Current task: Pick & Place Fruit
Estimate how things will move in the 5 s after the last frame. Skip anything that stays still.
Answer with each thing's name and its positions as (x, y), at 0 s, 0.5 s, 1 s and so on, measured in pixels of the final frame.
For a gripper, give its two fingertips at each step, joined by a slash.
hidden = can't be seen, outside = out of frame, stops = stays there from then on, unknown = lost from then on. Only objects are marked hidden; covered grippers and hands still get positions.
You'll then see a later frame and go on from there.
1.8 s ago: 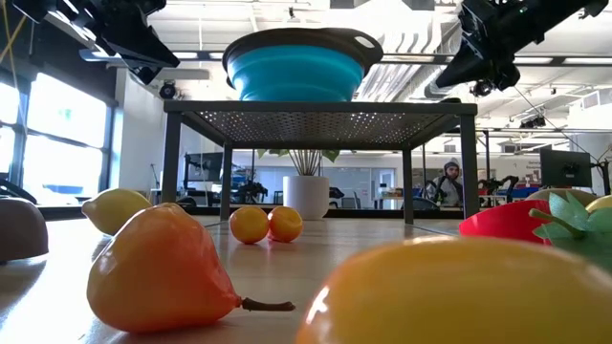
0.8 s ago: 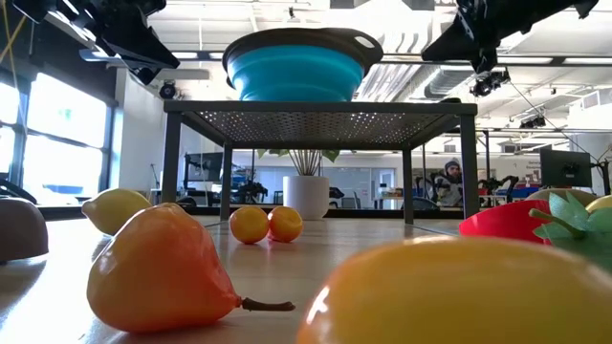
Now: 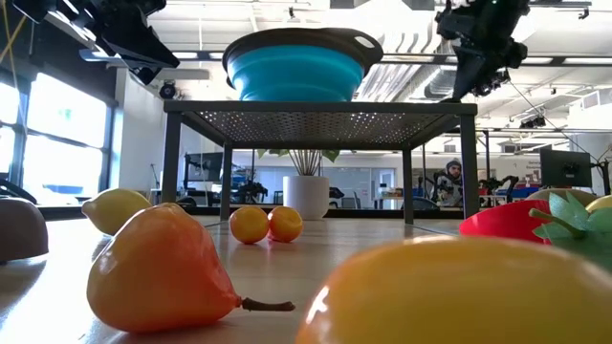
small orange fruit: hidden hidden hidden hidden hidden hidden hidden hidden (500, 203) (473, 151) (435, 78)
robot's right gripper: (456, 100)/(456, 100) (489, 118)/(491, 119) (485, 132)/(497, 135) (493, 172)/(509, 174) (492, 199)/(511, 200) (493, 216)/(513, 217) (493, 224)/(514, 225) (497, 224)/(510, 225) (494, 219)/(505, 220) (459, 155)/(468, 160) (426, 70)/(432, 79)

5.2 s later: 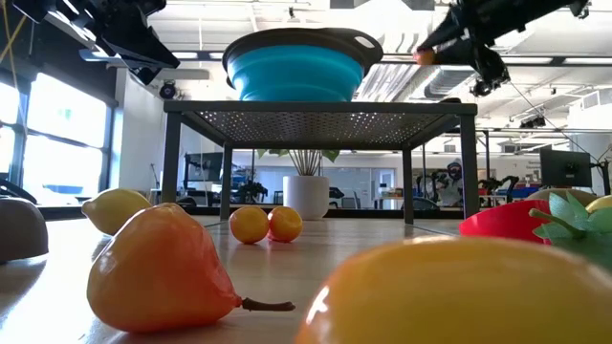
small orange fruit: (425, 56) (387, 28) (371, 21) (364, 1) hidden hidden hidden hidden hidden hidden hidden
robot's left gripper: (177, 64)/(177, 64) (177, 64)/(177, 64) (191, 55)/(191, 55) (195, 44)/(195, 44) (184, 43)/(184, 43) (185, 44)/(185, 44) stops
robot's right gripper: (416, 49)/(421, 60) (380, 18)/(382, 31) (365, 11)/(366, 25) outside/(360, 4) (308, 17)/(313, 27) (299, 73)/(304, 80) (298, 66)/(306, 78) (354, 2)/(356, 11) (423, 3)/(424, 6) (464, 59)/(464, 59) (513, 80)/(513, 80)

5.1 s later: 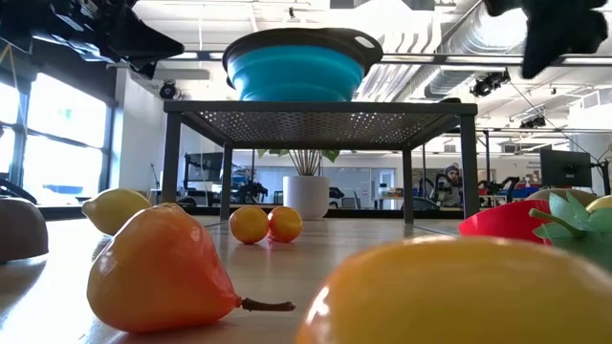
brown kiwi: (563, 210) (563, 210) (563, 210) (565, 210) (566, 210) (571, 210) (582, 211) (585, 210) (583, 208) (573, 173) (560, 122)
robot's right gripper: (528, 80)/(528, 80) (545, 101)/(545, 104) (574, 143)/(553, 148) (577, 162)/(557, 165) (565, 192)/(555, 195) (568, 217)/(558, 221) (610, 226)/(599, 233) (607, 227)/(600, 234) (604, 227)/(598, 233) (595, 200)/(590, 216) (511, 8)/(502, 67)

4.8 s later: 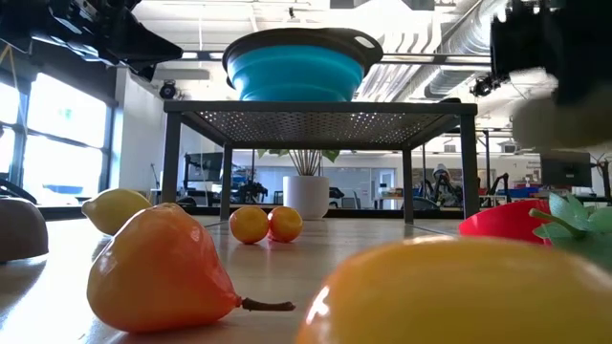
brown kiwi: (560, 122) hidden (406, 0) (360, 7) (313, 13) hidden hidden hidden hidden hidden hidden
robot's right gripper: (559, 101)/(555, 144) outside outside/(395, 5) outside/(351, 3) (301, 5)/(314, 22) (289, 53)/(298, 70) (300, 64)/(308, 82) (303, 38)/(309, 61) outside outside/(435, 2) (492, 26)/(492, 28)

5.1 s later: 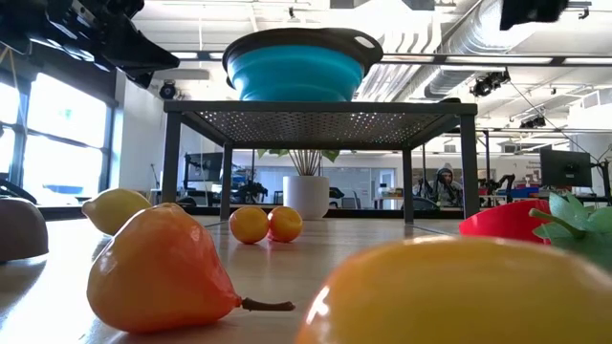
robot's right gripper: (504, 32)/(504, 33) (578, 106)/(578, 106) (560, 129)/(560, 129) (541, 145)/(541, 145) (533, 154)/(533, 154) (516, 146)/(516, 146) (521, 143)/(521, 143) (562, 184)/(561, 184) (559, 188)/(544, 189) (570, 191)/(537, 191) (585, 218)/(553, 217)

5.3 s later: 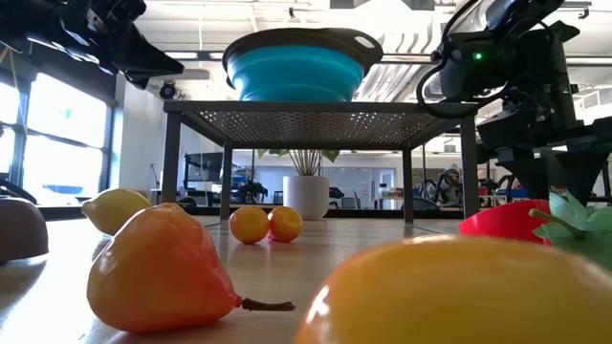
small red strawberry: hidden hidden hidden hidden hidden hidden hidden (509, 113) (439, 77) (369, 40) (322, 16)
black metal rack: (320, 148) (320, 148) (320, 148) (320, 148) (317, 149) (309, 150) (300, 152) (295, 153) stops
blue collapsible bowl: (301, 65) (301, 65) (301, 65) (301, 65) (299, 66) (291, 67) (284, 69) (279, 70) stops
robot's right gripper: (575, 219)/(545, 217) (578, 219)/(547, 218) (583, 226)/(551, 224) (576, 231)/(557, 229) (565, 226)/(564, 225) (539, 178)/(538, 178) (546, 141)/(546, 141) (490, 101)/(489, 101) (408, 28)/(408, 28) outside (317, 5)/(317, 5)

